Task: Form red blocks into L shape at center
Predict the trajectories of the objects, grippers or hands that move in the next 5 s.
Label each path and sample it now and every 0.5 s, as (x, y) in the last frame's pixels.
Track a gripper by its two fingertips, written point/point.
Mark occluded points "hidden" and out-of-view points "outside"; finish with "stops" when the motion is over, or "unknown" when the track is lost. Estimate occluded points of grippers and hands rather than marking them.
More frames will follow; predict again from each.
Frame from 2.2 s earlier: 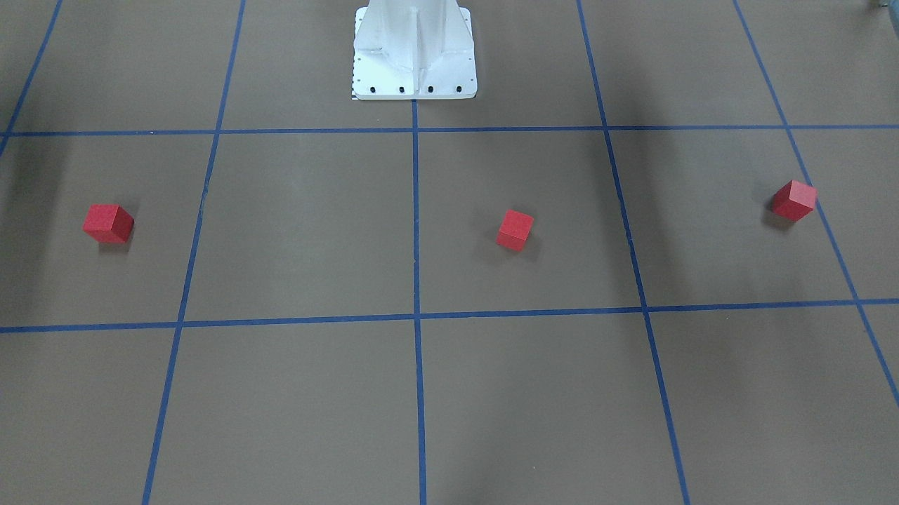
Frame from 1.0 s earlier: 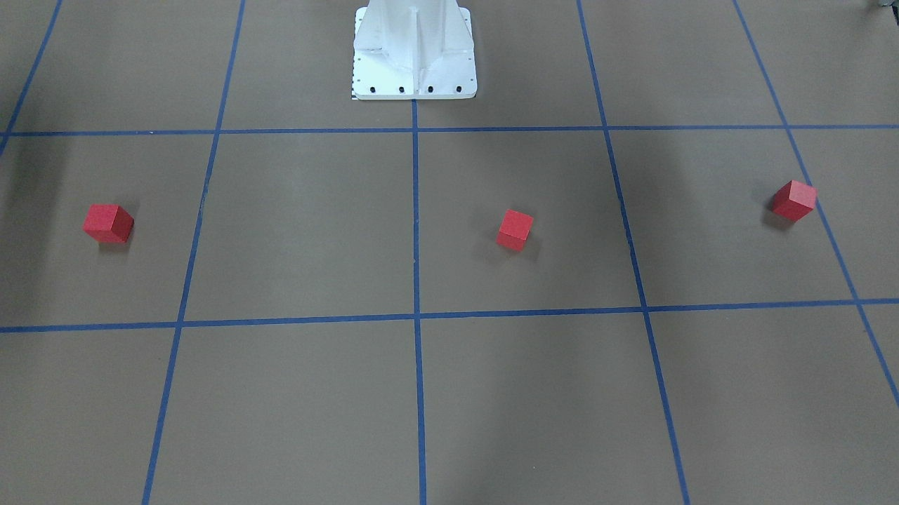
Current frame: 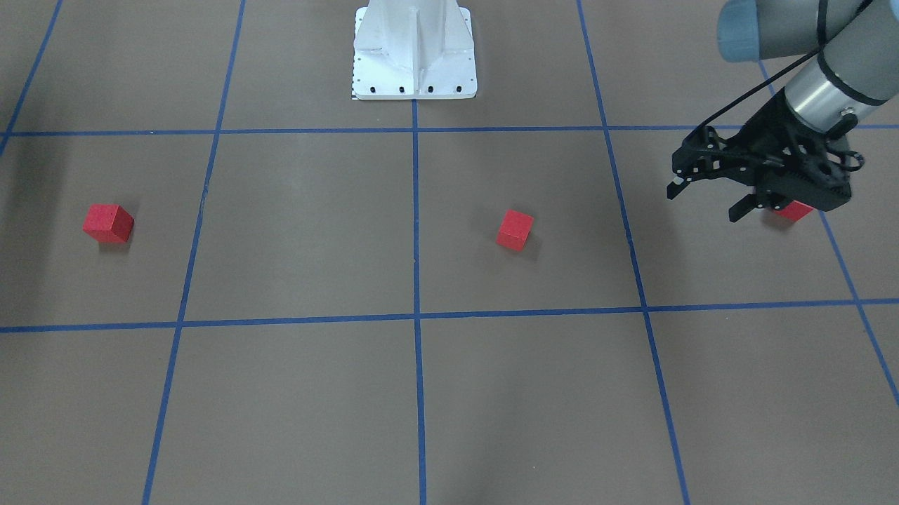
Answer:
red block: (515, 231) (515, 231) (515, 231) (515, 231) (515, 231) (514, 233) (505, 235) (493, 239) (478, 245) (456, 259) (434, 272)
robot's left gripper: (704, 219)/(648, 199) (612, 222)/(558, 206) (562, 220)/(512, 209) (544, 234)/(496, 224) (541, 236)/(494, 226) (536, 233)/(491, 223) (530, 233)/(496, 226) (524, 236)/(496, 231) (481, 243)/(452, 244) (449, 257)/(419, 259) (448, 269)/(418, 270)

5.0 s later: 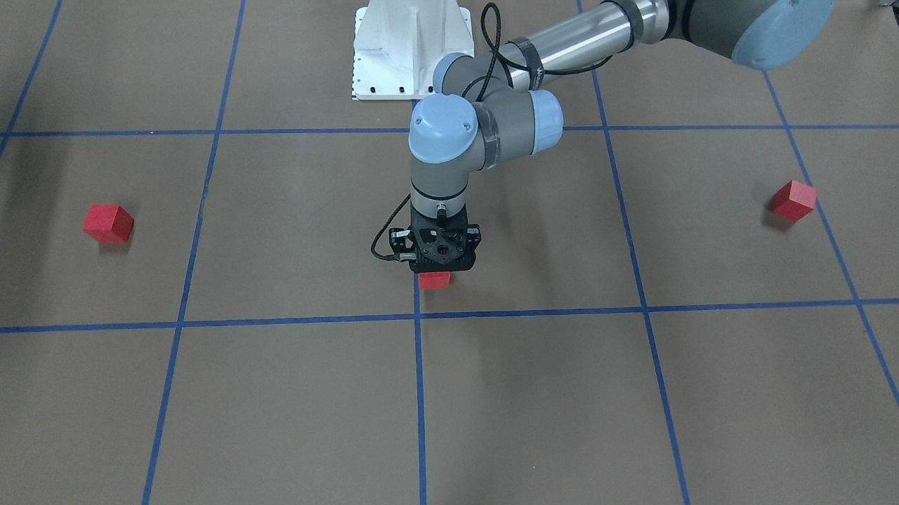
robot's left gripper: (448, 268)/(418, 270) (441, 272)/(412, 272) (433, 275)/(404, 277) (434, 277)/(404, 278) (440, 272)/(390, 273) (476, 257)/(418, 257) (600, 264)/(539, 263) (641, 272)/(580, 270) stops
robot's right gripper: outside outside outside outside outside outside outside outside (39, 198)/outside (86, 196)/(35, 201) (119, 192)/(66, 193)

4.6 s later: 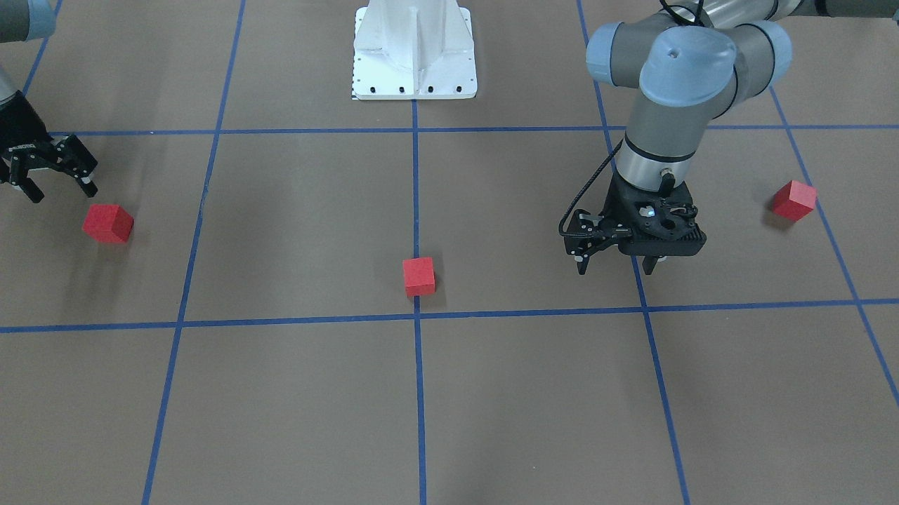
red block: (108, 223) (108, 223) (108, 223) (108, 223) (108, 223) (108, 223) (115, 222) (121, 220) (194, 215) (285, 209) (376, 202)
robot's left gripper: (643, 272)/(583, 271) (645, 272)/(585, 272) (645, 278)/(586, 277) (645, 280)/(587, 280) (646, 281)/(588, 280) (646, 281)/(588, 280) (645, 281)/(587, 281) (647, 283)/(589, 281) (660, 279)/(603, 275) (704, 278)/(646, 272) (721, 280)/(663, 274)
robot's right gripper: (93, 196)/(42, 200) (120, 192)/(67, 193) (132, 206)/(79, 207) (131, 210)/(78, 211) (131, 213)/(82, 214) (134, 218)/(90, 219) (129, 219)/(92, 220) (134, 215)/(104, 218) (209, 226)/(178, 232) (333, 207)/(302, 214) (403, 193)/(374, 200)

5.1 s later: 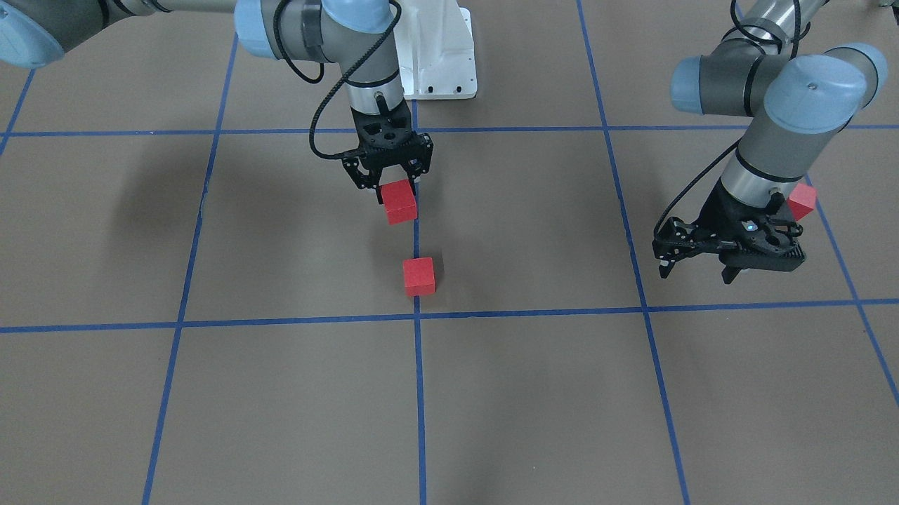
red block: (399, 201) (406, 210) (414, 220) (415, 229) (413, 236) (417, 240) (418, 244) stops
robot's right gripper: (412, 196)/(383, 203) (433, 212)/(405, 217) (434, 217)/(406, 221) (426, 226)/(399, 229) (424, 233)/(396, 237) (431, 240)/(403, 243) (431, 242)/(404, 244) stops

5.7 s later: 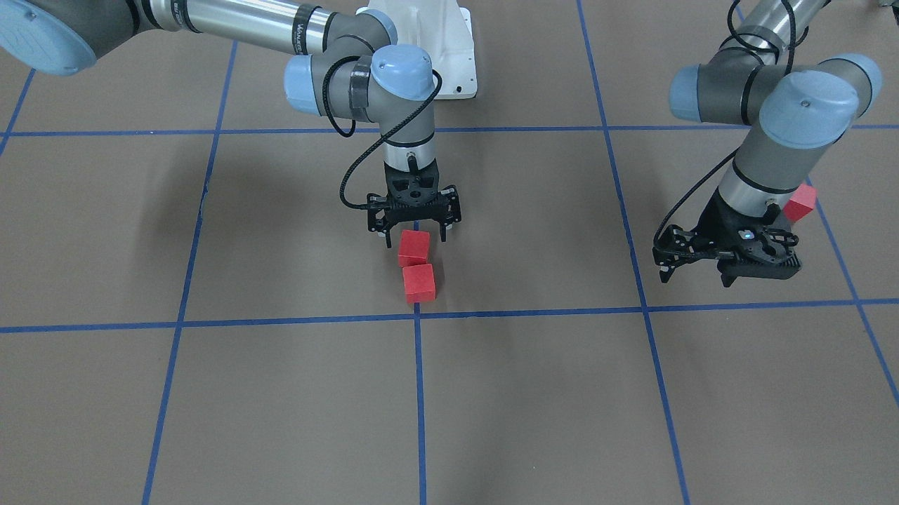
robot's left gripper: (721, 284)/(664, 279) (721, 284)/(664, 279) (730, 282)/(673, 277) (794, 246)/(736, 238) (830, 182)/(777, 170) (852, 171)/(802, 156) (852, 181)/(803, 167) (848, 195)/(799, 182) (845, 200)/(797, 186) (835, 199)/(789, 186) (829, 203)/(784, 189)
robot's right gripper: (441, 242)/(392, 247) (441, 241)/(392, 247) (443, 241)/(391, 248) (406, 237)/(348, 245) (362, 245)/(302, 253) (349, 250)/(290, 258) stops

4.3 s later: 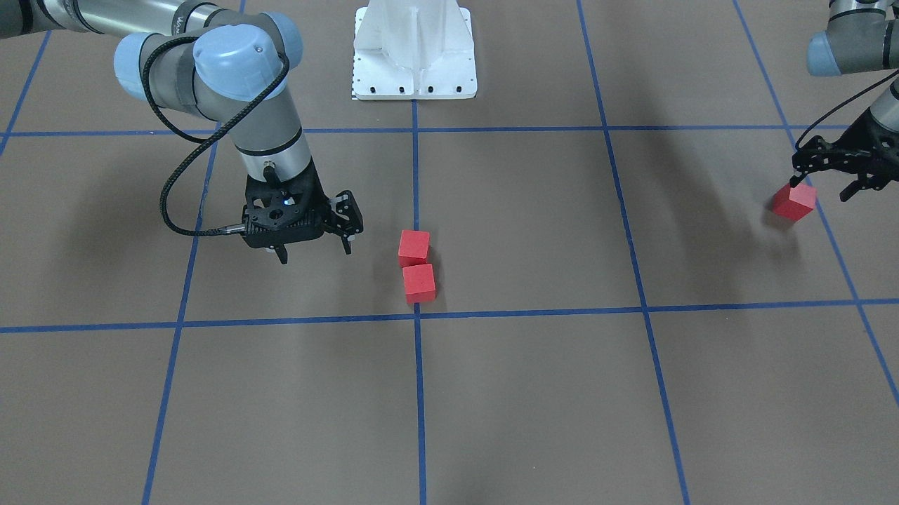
red block: (792, 201) (792, 201) (792, 201) (792, 201) (783, 203) (759, 208) (735, 214) (664, 238) (587, 265) (517, 287) (486, 280)
robot's left gripper: (840, 199)/(793, 186) (832, 201)/(786, 187) (822, 205)/(778, 191) (819, 204)/(775, 191) (816, 203)/(774, 190) (787, 199)/(763, 191) (744, 209)/(723, 207) (691, 254)/(671, 259) (590, 275)/(568, 293) (518, 273)/(503, 298) (482, 271)/(479, 299)
robot's right gripper: (346, 252)/(288, 261) (345, 253)/(287, 261) (344, 253)/(286, 262) (344, 253)/(287, 261) (344, 253)/(286, 261) (343, 253)/(285, 262) (341, 254)/(284, 262) (334, 257)/(276, 264) (328, 260)/(270, 266) (318, 263)/(260, 268) (304, 269)/(245, 273)

